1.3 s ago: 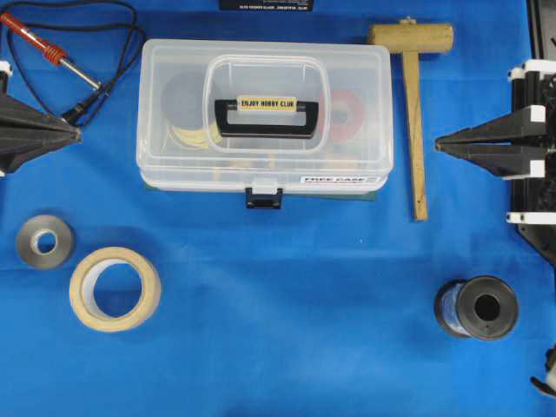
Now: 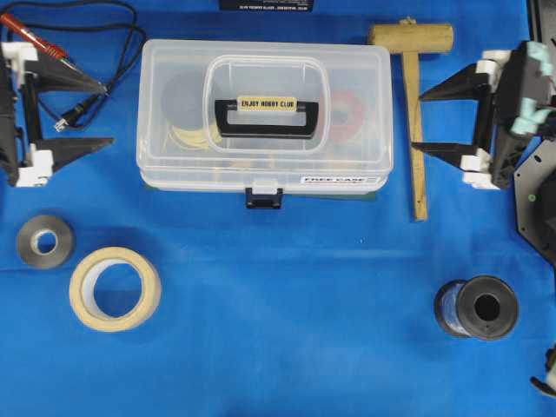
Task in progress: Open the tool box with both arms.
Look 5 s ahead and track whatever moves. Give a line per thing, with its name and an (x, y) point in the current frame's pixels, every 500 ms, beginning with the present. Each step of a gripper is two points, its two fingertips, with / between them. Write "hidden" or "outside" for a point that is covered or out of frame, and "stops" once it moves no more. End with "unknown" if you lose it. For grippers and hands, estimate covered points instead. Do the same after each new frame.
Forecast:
clear plastic tool box lid: (265, 111) (265, 111) (266, 111) (266, 107) (266, 99) (265, 85) (265, 67) (264, 48) (266, 33) (267, 18) (267, 11)
robot's left gripper: (99, 83)/(107, 145) (134, 92)/(143, 150) (134, 93)/(144, 151) (130, 84)/(140, 144) (121, 69)/(132, 130) (116, 57)/(130, 117) (109, 25)/(129, 83) outside/(126, 50) outside/(122, 22) outside outside
robot's right gripper: (416, 148)/(428, 91) (391, 149)/(403, 95) (388, 147)/(400, 93) (389, 141)/(402, 86) (397, 131)/(411, 73) (397, 120)/(412, 63) (400, 83)/(422, 28) (399, 52)/outside (399, 21)/outside outside outside

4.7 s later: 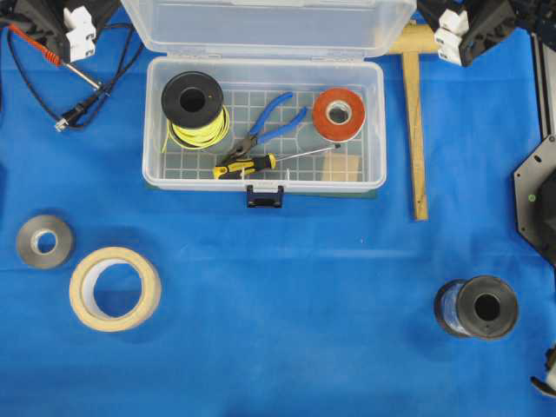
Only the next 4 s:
robot's left gripper: outside outside outside outside outside (116, 63)/(127, 127) (109, 82)/(114, 150) (55, 93)/(56, 161) (50, 107)/(51, 171)
robot's right gripper: outside outside outside outside outside (380, 137)/(392, 75) (389, 164)/(394, 100) (454, 170)/(459, 106) (455, 180)/(460, 120)

